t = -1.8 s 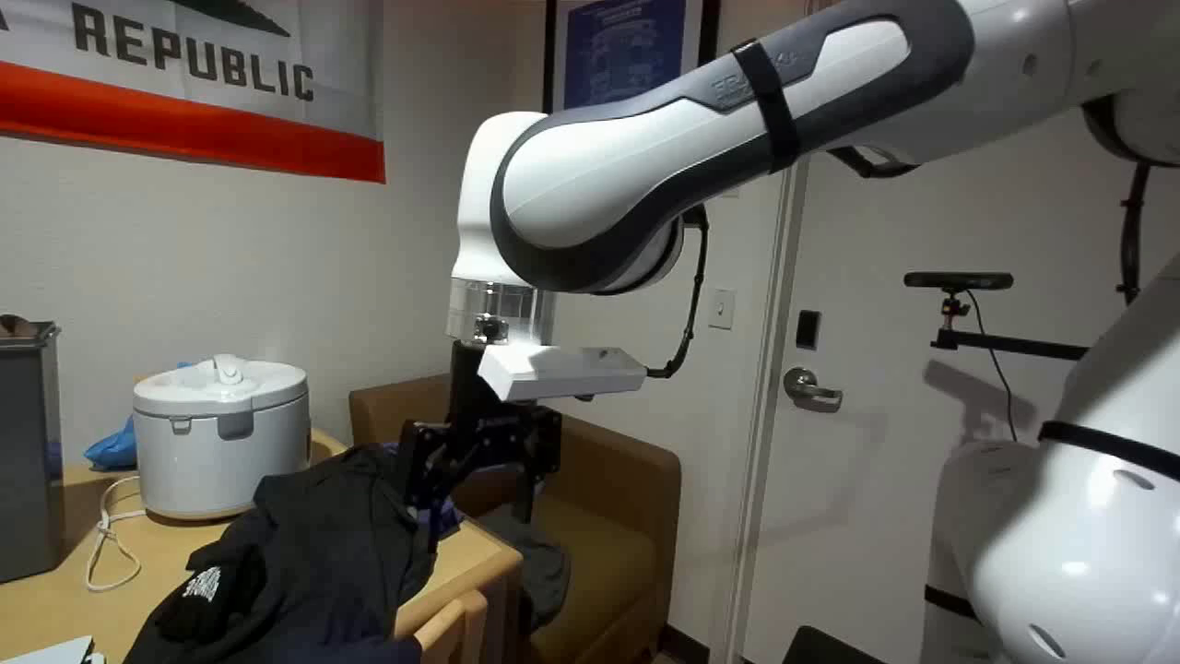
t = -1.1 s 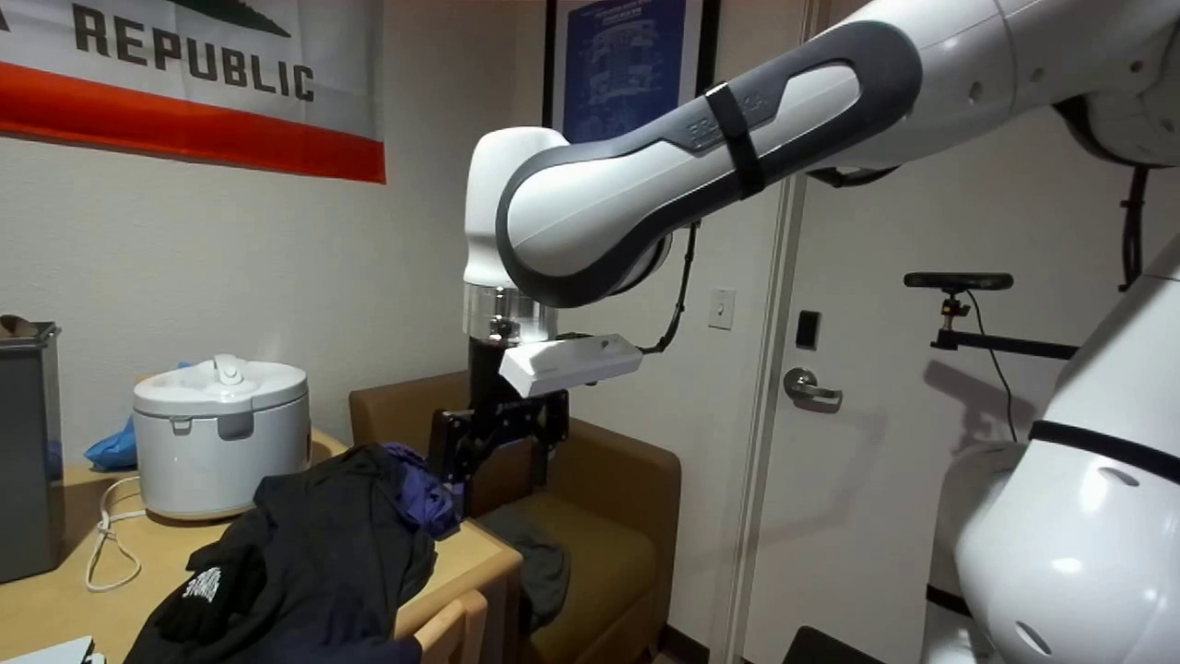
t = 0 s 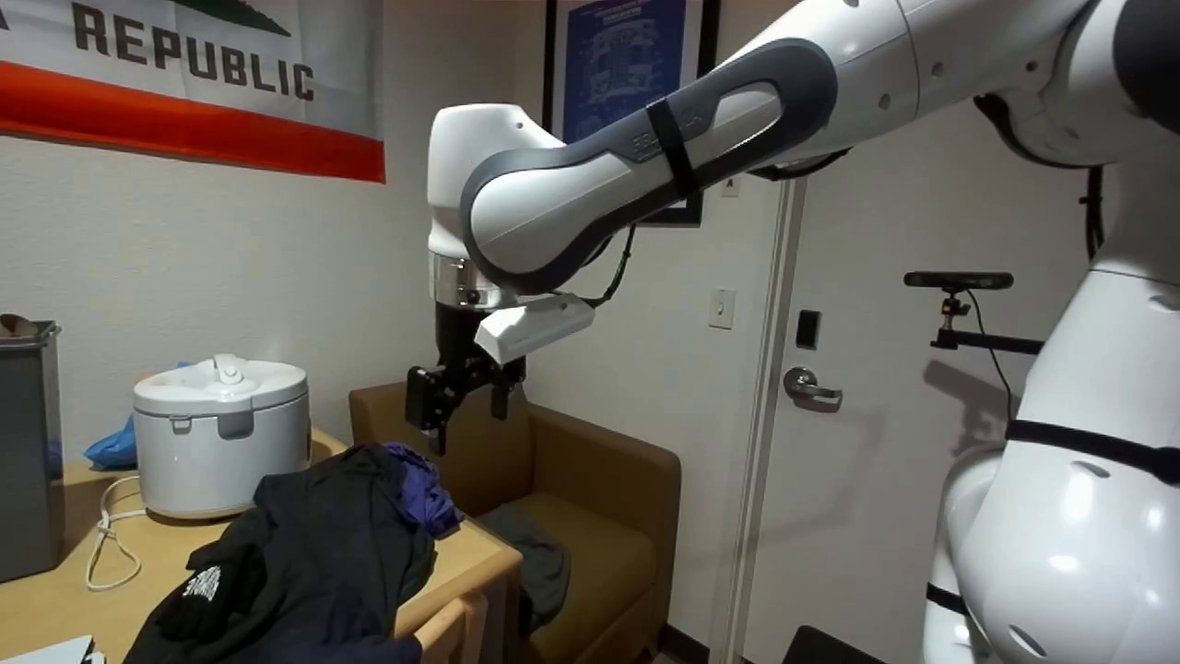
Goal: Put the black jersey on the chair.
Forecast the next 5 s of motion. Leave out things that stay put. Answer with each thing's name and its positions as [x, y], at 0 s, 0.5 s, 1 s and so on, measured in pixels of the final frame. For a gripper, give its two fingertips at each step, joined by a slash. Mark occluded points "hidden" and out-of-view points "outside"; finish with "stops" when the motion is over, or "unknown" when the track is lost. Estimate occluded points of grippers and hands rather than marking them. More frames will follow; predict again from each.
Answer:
gripper: [494, 418]/[438, 450] [452, 420]/[401, 450] [444, 427]/[393, 457] [427, 462]/[379, 494] [399, 494]/[355, 525] [401, 494]/[358, 527] [394, 498]/[349, 525] [403, 503]/[356, 525] [382, 511]/[350, 525] [350, 498]/[346, 499] [330, 474]/[326, 475]

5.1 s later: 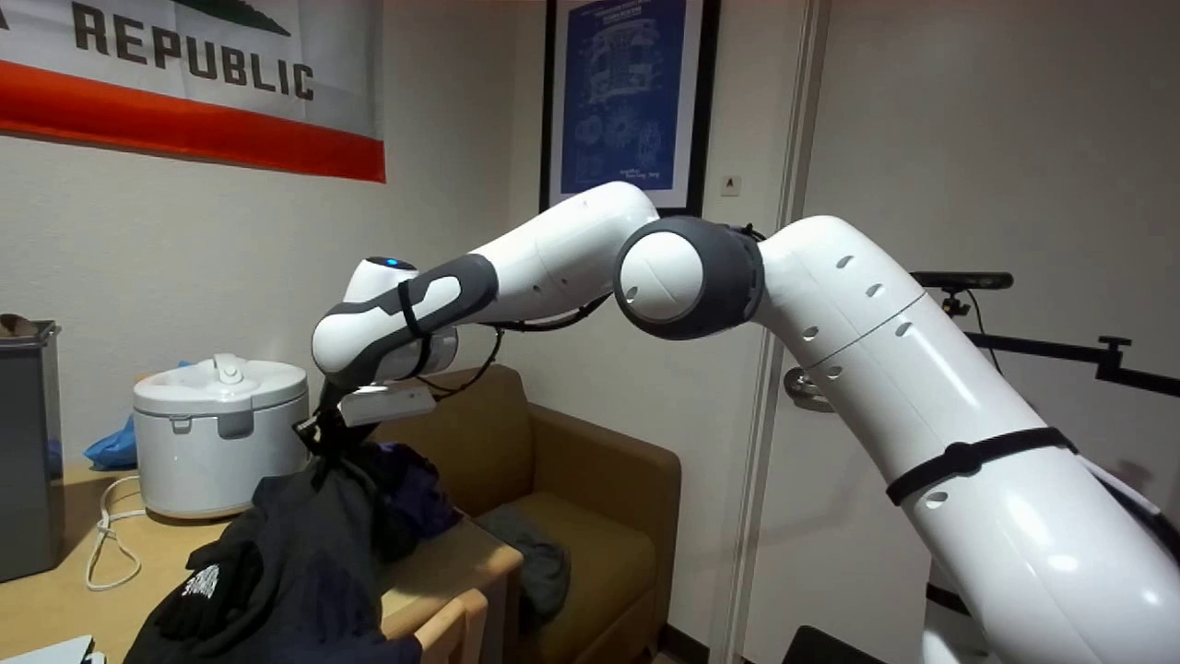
black jersey: [289, 563] [294, 548] [305, 532] [315, 518] [324, 514] [323, 511] [321, 515] [320, 528] [325, 541] [329, 555] [333, 568]
gripper: [329, 469]/[325, 470] [342, 427]/[338, 427] [356, 391]/[352, 392] [359, 365]/[355, 366] [360, 366]/[356, 367] [360, 370]/[356, 371] [336, 347]/[332, 348] [321, 363]/[316, 365] [327, 382]/[321, 384] [312, 424]/[305, 426] [315, 462]/[308, 464]

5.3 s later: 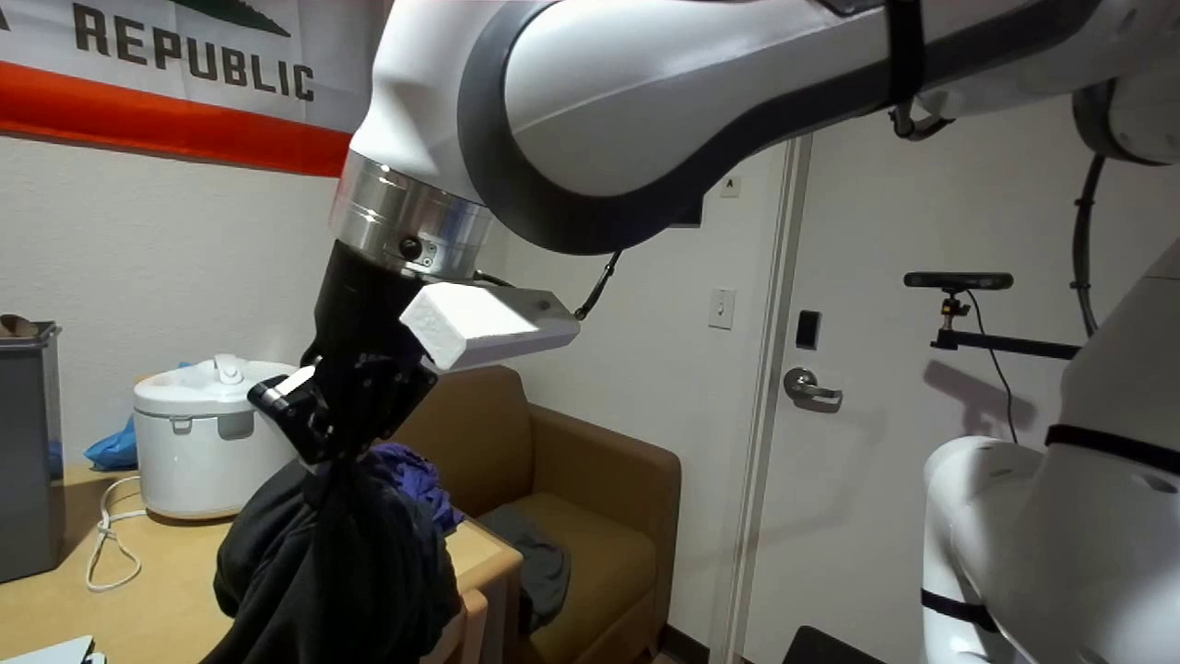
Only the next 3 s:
black jersey: [334, 577] [339, 600] [342, 615] stops
gripper: [322, 489]/[315, 492] [342, 576]/[335, 580] [368, 614]/[342, 630] [414, 585]/[330, 639] [410, 444]/[323, 478] [379, 347]/[302, 371] [347, 303]/[276, 325]

